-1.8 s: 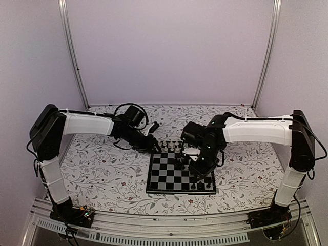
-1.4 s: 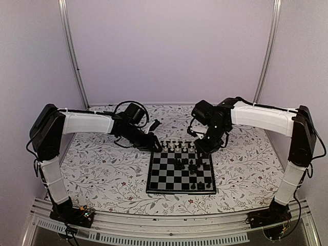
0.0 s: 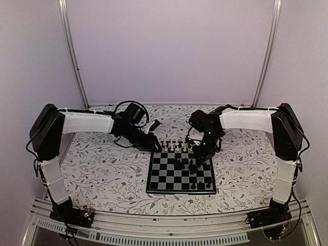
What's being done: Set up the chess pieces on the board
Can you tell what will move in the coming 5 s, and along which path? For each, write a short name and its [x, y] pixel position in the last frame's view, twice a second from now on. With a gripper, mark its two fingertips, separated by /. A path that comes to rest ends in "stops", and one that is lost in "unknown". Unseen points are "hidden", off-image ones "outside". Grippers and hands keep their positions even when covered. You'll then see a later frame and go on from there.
black rook: [198, 163] [200, 162] [177, 164] [153, 181] [154, 184] stops
robot's left gripper: [157, 151]/[162, 151] [156, 151]/[161, 151] [147, 149]/[152, 149] [127, 153]/[133, 152] [122, 154]/[129, 153] [122, 154]/[128, 153] [122, 155]/[129, 154] [125, 155]/[131, 154] [126, 153]/[132, 152] [149, 143]/[154, 144] [156, 145]/[162, 146]
robot's right gripper: [198, 164]/[201, 162] [201, 164]/[202, 163] [175, 166]/[176, 164] [151, 184]/[152, 182] [154, 187]/[155, 186] [154, 186]/[156, 184] [156, 184]/[158, 181] [154, 185]/[157, 182] [155, 172]/[162, 166] [192, 154]/[198, 152] [186, 158]/[191, 155]

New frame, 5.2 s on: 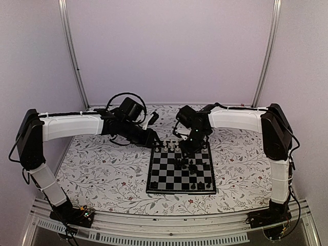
black pawn: [184, 161] [184, 161] [184, 160] [184, 158] [181, 154] [161, 162] [155, 172] [154, 175] stops
robot's left gripper: [156, 145]/[162, 146] [155, 146]/[161, 147] [156, 147]/[162, 148] [156, 147]/[162, 148] [153, 147]/[159, 147] [133, 143]/[140, 143] [129, 145]/[136, 145] [127, 146]/[133, 146] [127, 147]/[133, 147] [127, 147]/[133, 147] [134, 145]/[140, 144]
robot's right gripper: [184, 157]/[189, 154] [181, 153]/[186, 151] [181, 156]/[185, 154] [183, 157]/[184, 156] [180, 151]/[181, 150] [157, 161]/[158, 160] [152, 171]/[153, 170] [151, 175]/[153, 174] [152, 176]/[154, 174] [151, 177]/[155, 173] [187, 158]/[193, 155]

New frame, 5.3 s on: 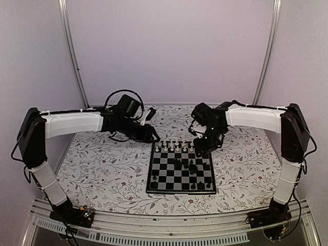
black pawn: [200, 160] [200, 160] [200, 160] [190, 161] [170, 170] [164, 177] stops
robot's left gripper: [153, 140]/[159, 140] [159, 145]/[165, 146] [159, 145]/[164, 146] [157, 145]/[163, 147] [142, 145]/[148, 145] [140, 147]/[146, 147] [139, 147]/[145, 147] [139, 148]/[145, 148] [141, 146]/[146, 146] [146, 146]/[152, 146] [147, 146]/[153, 145]
robot's right gripper: [197, 156]/[203, 154] [195, 159]/[200, 156] [196, 161]/[199, 160] [193, 154]/[194, 153] [167, 171]/[168, 170] [165, 178]/[166, 177] [162, 178]/[163, 177] [161, 179]/[165, 174] [186, 161]/[191, 158] [191, 159]/[196, 156] [191, 162]/[195, 160]

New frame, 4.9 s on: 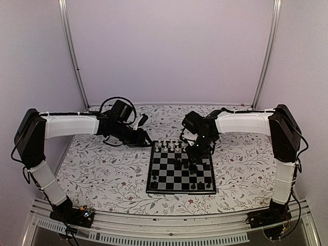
black pawn: [191, 162] [191, 160] [186, 164] [177, 172] [170, 177] stops
robot's right gripper: [191, 162]/[195, 159] [191, 160]/[193, 159] [191, 157]/[192, 156] [174, 177]/[175, 176] [169, 178]/[170, 177] [169, 179]/[171, 177] [172, 169]/[176, 165] [182, 154]/[186, 152] [179, 159]/[183, 156] [176, 160]/[180, 157] [175, 157]/[176, 156]

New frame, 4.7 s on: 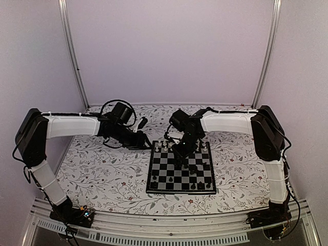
black pawn: [176, 161] [176, 159] [178, 166] [179, 173] [178, 178] stops
robot's left gripper: [146, 148]/[152, 148] [147, 148]/[153, 148] [147, 148]/[153, 148] [149, 147]/[154, 147] [148, 148]/[154, 147] [148, 148]/[154, 148] [151, 143]/[156, 143] [176, 146]/[181, 148] [169, 157]/[175, 159] stops
robot's right gripper: [176, 160]/[179, 158] [175, 156]/[176, 155] [180, 151]/[181, 150] [178, 175]/[178, 173] [177, 179]/[178, 178] [176, 181]/[178, 178] [177, 155]/[182, 151] [200, 145]/[207, 143] [199, 145]/[205, 144] [198, 146]/[204, 145] [197, 148]/[203, 146]

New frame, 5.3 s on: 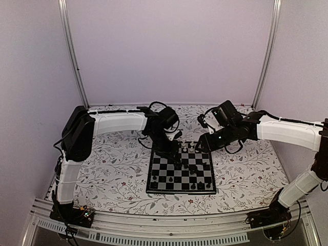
black knight: [177, 165] [177, 165] [177, 165] [174, 163] [161, 155] [159, 168] [160, 175] [161, 176] [161, 178] [161, 181] [161, 184]
robot's left gripper: [170, 159]/[178, 161] [172, 160]/[179, 162] [171, 163]/[176, 164] [172, 163]/[173, 163] [161, 154]/[162, 155] [161, 172]/[162, 173] [161, 176]/[162, 177] [162, 178]/[163, 179] [162, 179]/[163, 181] [160, 181]/[161, 182] [159, 185]/[160, 186]
robot's right gripper: [196, 148]/[202, 147] [196, 150]/[202, 148] [196, 151]/[202, 150] [196, 153]/[202, 151] [196, 152]/[203, 151] [196, 151]/[203, 150] [195, 154]/[202, 153] [195, 154]/[201, 153] [195, 156]/[202, 155] stops

